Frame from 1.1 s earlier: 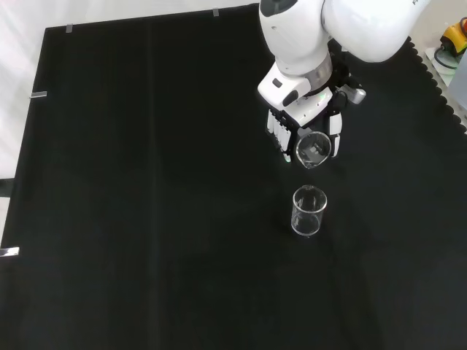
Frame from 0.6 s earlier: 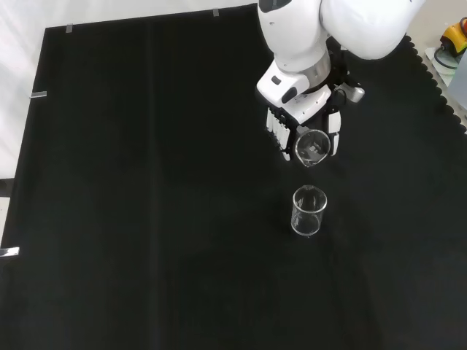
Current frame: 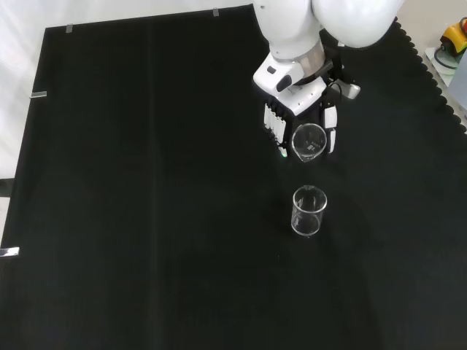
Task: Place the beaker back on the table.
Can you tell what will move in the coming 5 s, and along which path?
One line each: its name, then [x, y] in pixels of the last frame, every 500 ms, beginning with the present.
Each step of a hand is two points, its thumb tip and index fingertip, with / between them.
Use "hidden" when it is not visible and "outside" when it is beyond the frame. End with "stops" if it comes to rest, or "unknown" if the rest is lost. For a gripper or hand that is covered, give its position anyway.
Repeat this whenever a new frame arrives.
clear glass beaker: [309, 143] [307, 144] [305, 144] [304, 148] [302, 151] [301, 154] [299, 156] [296, 158] [293, 160] stops
white and black robot hand: [330, 152]/[286, 156] [329, 154]/[285, 156] [327, 156]/[284, 157] [326, 161]/[283, 162] [325, 166]/[282, 166] [325, 168]/[282, 168] [322, 170]/[280, 169] [319, 172]/[277, 171] [316, 174]/[274, 172] stops

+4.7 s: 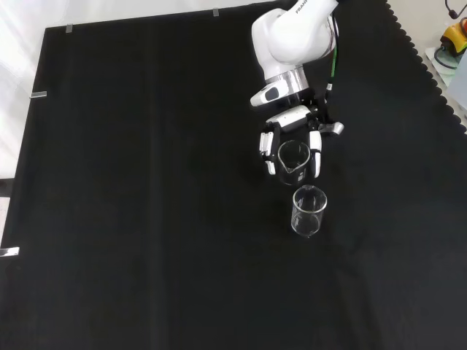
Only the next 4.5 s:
white and black robot hand: [316, 176]/[274, 174] [314, 176]/[271, 174] [314, 178]/[271, 175] [314, 182]/[273, 179] [312, 180]/[273, 179] [309, 178]/[274, 179] [306, 176]/[274, 178] [309, 172]/[271, 173] [312, 167]/[268, 167] [314, 163]/[265, 162]

